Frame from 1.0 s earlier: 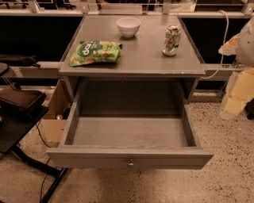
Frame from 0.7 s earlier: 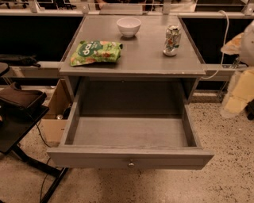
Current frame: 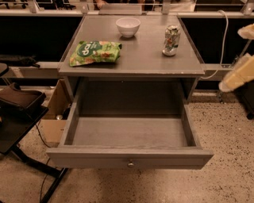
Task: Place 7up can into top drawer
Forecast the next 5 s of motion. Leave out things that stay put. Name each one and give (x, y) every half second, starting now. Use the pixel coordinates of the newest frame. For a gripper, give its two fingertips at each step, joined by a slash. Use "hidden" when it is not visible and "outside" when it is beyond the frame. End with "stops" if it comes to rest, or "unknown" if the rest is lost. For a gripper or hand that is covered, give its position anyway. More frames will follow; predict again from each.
silver and green 7up can: (172, 40) (172, 40) (172, 40) (172, 40) (172, 40) (172, 40) (172, 40) (169, 41) (166, 42) (168, 40) (174, 34)
robot gripper: (222, 88)/(239, 32) (211, 57)/(239, 9) (204, 50)/(235, 7) (194, 49)/(223, 14) (182, 48)/(208, 20) (170, 47)/(193, 25) (158, 46)/(175, 27) (158, 41)/(167, 30) (160, 40)/(164, 32) (160, 37)/(165, 29) (166, 32)/(172, 21)

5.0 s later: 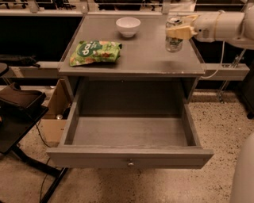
silver and green 7up can: (174, 34) (188, 44) (193, 53) (194, 63) (195, 72) (180, 94) (164, 115) (158, 120) (158, 121) (158, 123) (158, 124)
robot gripper: (166, 32)/(172, 21) (179, 43)/(185, 28) (185, 53)/(190, 37) (186, 63)/(191, 46) (187, 72)/(192, 56) (173, 95)/(178, 80) (159, 118)/(163, 104) (153, 124)/(157, 109) (152, 124)/(157, 109) (152, 126)/(156, 108) (159, 129)/(161, 103)

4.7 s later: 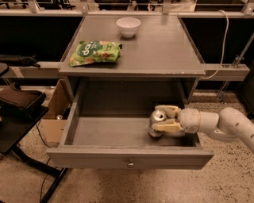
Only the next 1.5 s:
robot gripper: (152, 126)/(156, 108) (162, 130)/(164, 101) (171, 134)/(173, 94) (178, 136)/(179, 90)

